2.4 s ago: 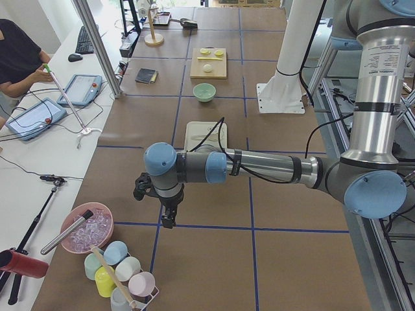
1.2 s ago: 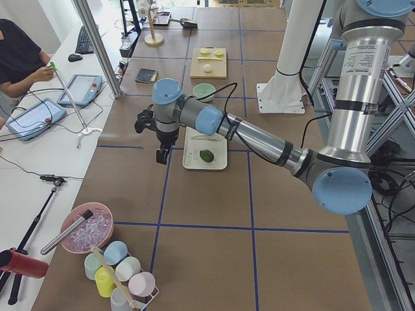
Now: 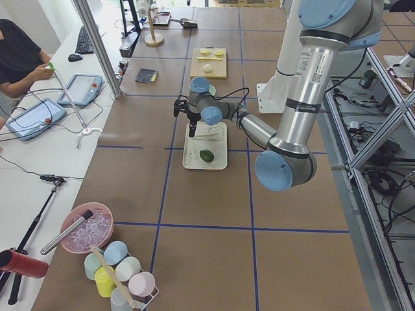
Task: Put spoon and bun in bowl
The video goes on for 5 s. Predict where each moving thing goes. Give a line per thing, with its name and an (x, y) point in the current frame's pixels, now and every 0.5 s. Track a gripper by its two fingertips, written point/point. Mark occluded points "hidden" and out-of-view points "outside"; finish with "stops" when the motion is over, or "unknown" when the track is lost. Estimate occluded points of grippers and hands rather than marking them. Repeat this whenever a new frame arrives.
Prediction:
white spoon: (207, 137) (207, 137) (207, 137) (207, 136) (207, 136) (205, 123) (202, 107) (200, 98) hidden hidden hidden
robot's left gripper: (191, 137)/(193, 124) (197, 140)/(198, 129) (198, 141)/(199, 132) (198, 140)/(199, 134) (198, 138)/(199, 135) (200, 128)/(200, 126) (196, 112)/(196, 110) (194, 94)/(193, 91) (193, 88)/(192, 85) stops
robot's right gripper: (191, 7)/(191, 4) (191, 10)/(193, 7) (192, 13)/(194, 10) (193, 14)/(195, 11) (193, 15)/(195, 12) (195, 23)/(197, 19) (199, 42)/(201, 37) (204, 58)/(205, 52) (207, 70)/(208, 63) (209, 73)/(209, 66) (209, 72)/(209, 70)

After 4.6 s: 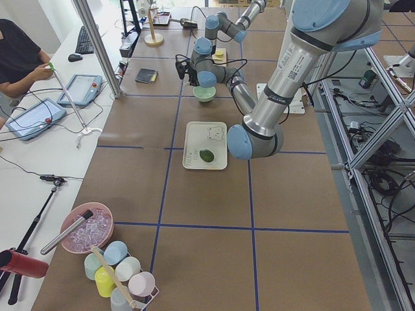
robot's left gripper: (191, 85)/(190, 82) (192, 86)/(191, 83) (194, 88)/(193, 86) (194, 91)/(193, 87) (192, 94)/(189, 81) (182, 103)/(181, 89) (168, 113)/(171, 100) (154, 131)/(160, 118) (142, 145)/(152, 132) (142, 152)/(152, 139) (140, 170)/(152, 156)
robot's right gripper: (209, 73)/(209, 67) (209, 72)/(209, 70) (207, 69)/(207, 68) (206, 68)/(206, 67) (205, 68)/(205, 67) (202, 72)/(202, 71) (203, 84)/(203, 83) (205, 88)/(205, 86) (205, 89)/(205, 83) (202, 87)/(203, 81) (201, 86)/(202, 79)

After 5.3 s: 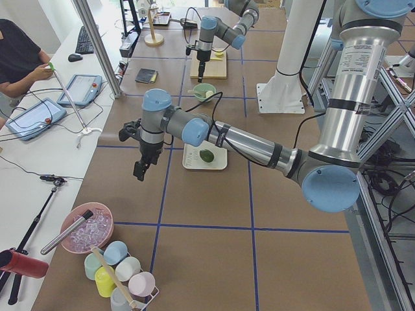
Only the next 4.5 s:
robot's left gripper: (141, 181)/(154, 166) (155, 207)/(166, 187) (173, 217)/(180, 195) (175, 219)/(182, 196) (175, 218)/(182, 196) (176, 220)/(183, 197) (179, 225)/(185, 202) stops
robot's right gripper: (199, 82)/(200, 76) (196, 65)/(196, 58) (193, 42)/(192, 36) (195, 21)/(194, 16) (202, 9)/(200, 5) (208, 6)/(206, 1) stops

